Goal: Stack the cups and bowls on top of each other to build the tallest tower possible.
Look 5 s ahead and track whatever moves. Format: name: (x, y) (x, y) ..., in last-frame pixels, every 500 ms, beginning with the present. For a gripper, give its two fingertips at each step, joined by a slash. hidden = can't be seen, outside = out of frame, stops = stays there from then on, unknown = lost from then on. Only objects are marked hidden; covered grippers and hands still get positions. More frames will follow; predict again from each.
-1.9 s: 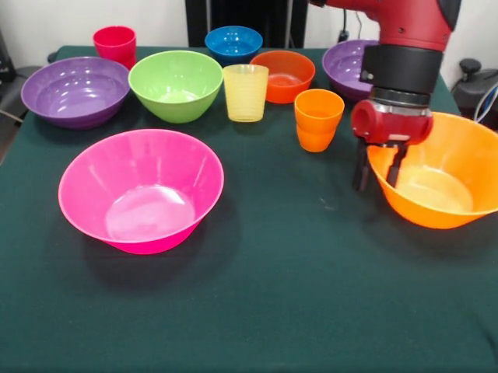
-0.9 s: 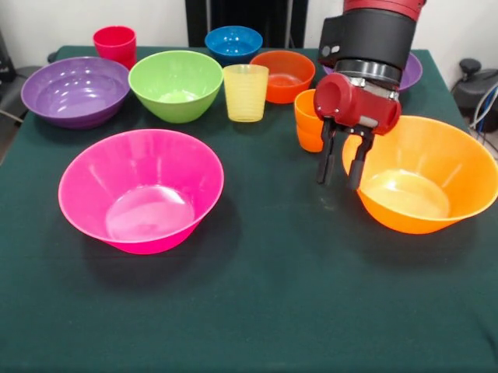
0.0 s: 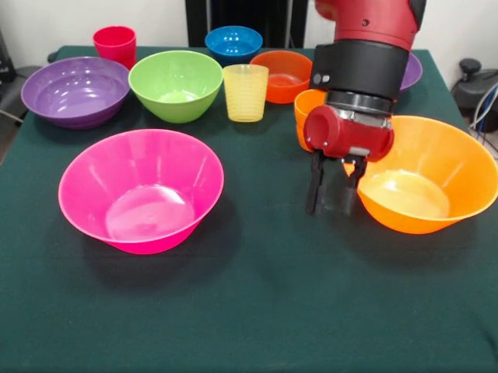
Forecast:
large orange bowl: (420, 174) (420, 174) (420, 174) (419, 174) (416, 173) (411, 173) stops
gripper: (346, 217)/(323, 215) (366, 166)/(342, 166) (400, 147)/(373, 146) (404, 173)/(377, 172) (398, 181)/(373, 180) (378, 184)/(355, 179) (375, 197)/(351, 185) (354, 209)/(332, 194) (342, 217)/(321, 203) (397, 198)/(377, 184) (414, 162)/(392, 146)

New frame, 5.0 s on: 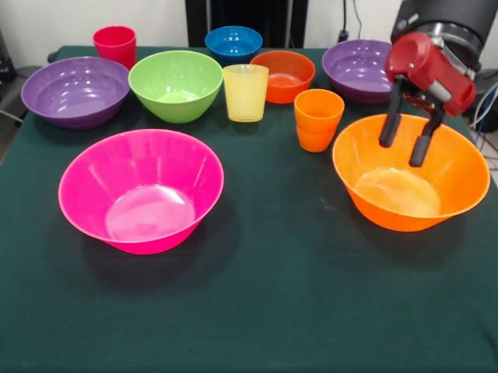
large orange bowl: (411, 172) (411, 172) (426, 173) (444, 170) (448, 169) stops
gripper: (414, 162)/(392, 146) (357, 169)/(326, 158) (375, 168)/(347, 159) (420, 136)/(391, 128) (469, 116)/(439, 109) (495, 125)/(462, 119) outside/(469, 129) outside/(480, 131) outside outside outside

